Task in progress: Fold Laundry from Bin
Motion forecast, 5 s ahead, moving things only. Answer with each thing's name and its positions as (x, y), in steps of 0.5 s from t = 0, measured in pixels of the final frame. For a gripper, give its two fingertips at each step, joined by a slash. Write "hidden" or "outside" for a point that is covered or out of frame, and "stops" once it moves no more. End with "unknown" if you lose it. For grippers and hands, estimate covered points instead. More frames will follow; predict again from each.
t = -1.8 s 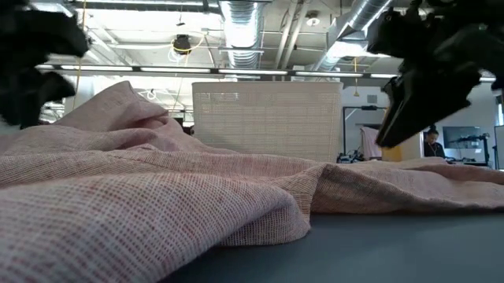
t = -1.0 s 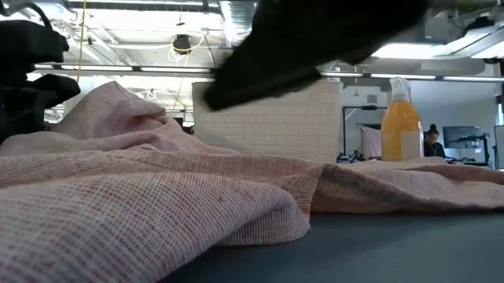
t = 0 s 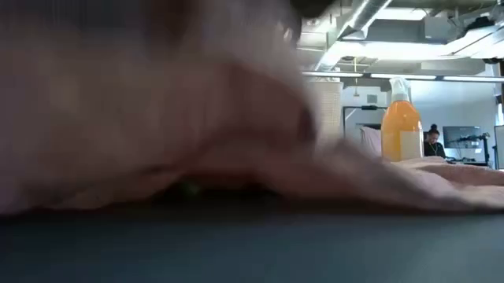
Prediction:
pink woven shirt: (197, 130) (225, 123) (248, 138) (252, 141) stops
robot's left gripper: (18, 143)/(17, 142) outside outside (66, 82)/(47, 70) (26, 118)/(18, 106) (50, 129)/(47, 119) (47, 98)/(47, 98) outside outside outside outside
robot's right gripper: outside outside outside outside/(396, 10) (404, 55)/(390, 65) (435, 139)/(433, 137) (502, 170)/(500, 168) outside outside outside outside

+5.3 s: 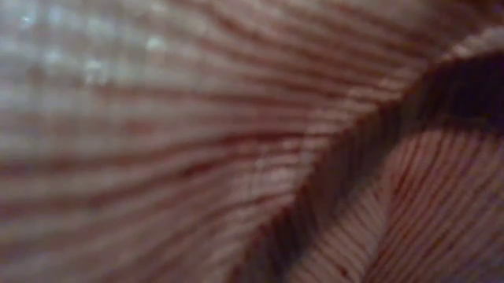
pink woven shirt: (252, 141) (251, 140) (252, 135) (255, 129) (255, 129) (255, 129) (256, 128) stops
robot's left gripper: outside outside outside outside outside outside outside outside outside outside (39, 95)/(31, 83)
robot's right gripper: outside (394, 73)/(394, 72) (344, 62)/(344, 62) (376, 132)/(377, 131) (399, 160)/(400, 155) (450, 184)/(451, 175) outside (389, 108)/(390, 106) (350, 162)/(351, 158) (356, 188)/(358, 181) (351, 162)/(355, 155)

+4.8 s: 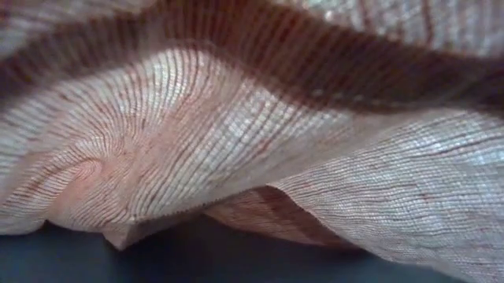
pink woven shirt: (257, 124) (257, 124) (257, 124) (253, 123) (240, 120) (240, 122) (245, 131) (252, 141) (252, 141) (252, 141) (247, 159)
robot's left gripper: (33, 70)/(21, 53) (38, 112)/(24, 98) outside (13, 157)/outside outside outside outside outside outside outside outside
robot's right gripper: (355, 170)/(359, 162) (337, 151)/(341, 146) (301, 159)/(305, 158) (319, 184)/(324, 182) (323, 176)/(329, 173) (307, 113)/(312, 112) (357, 82)/(349, 89) (291, 128)/(288, 131) (386, 136)/(379, 137) (437, 188)/(437, 186) (437, 174)/(437, 173)

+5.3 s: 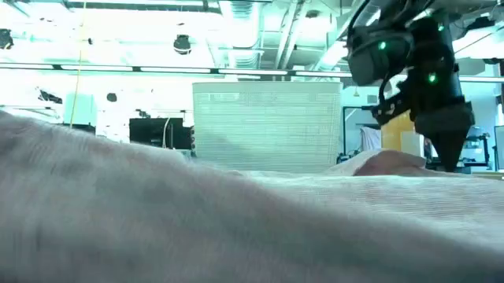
robot's right gripper: (452, 170)/(452, 169) (411, 177)/(412, 177) (422, 163)/(423, 162) (446, 103)/(445, 103) outside outside outside outside outside outside outside

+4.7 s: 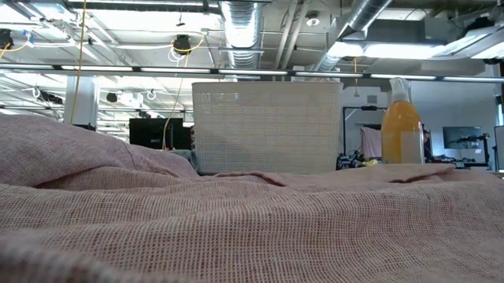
pink woven shirt: (235, 211) (235, 208) (242, 123) (232, 151) (205, 170) (201, 176) (201, 178) (201, 178) (201, 178) (202, 178) (204, 176)
robot's right gripper: outside outside outside (475, 106)/(475, 106) (419, 145)/(418, 144) (413, 134)/(415, 129) (446, 184)/(446, 183) (431, 143)/(431, 143) (281, 66)/(276, 65) (177, 139)/(173, 115) (168, 142)/(166, 134)

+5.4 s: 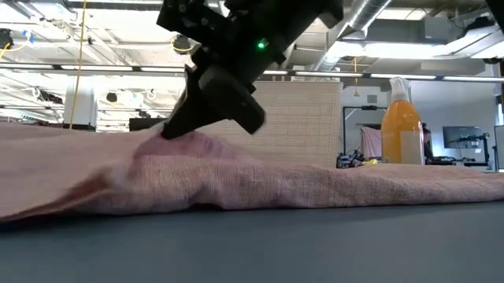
robot's right gripper: (168, 131)/(168, 130) (198, 149)/(199, 148) (198, 151)/(201, 149) (199, 150)/(202, 148) (232, 139)/(233, 138) (229, 134)/(230, 134) (247, 133)/(246, 133) (290, 130)/(286, 131) (321, 144)/(320, 145) (372, 196)/(371, 196) (408, 212)/(407, 212)

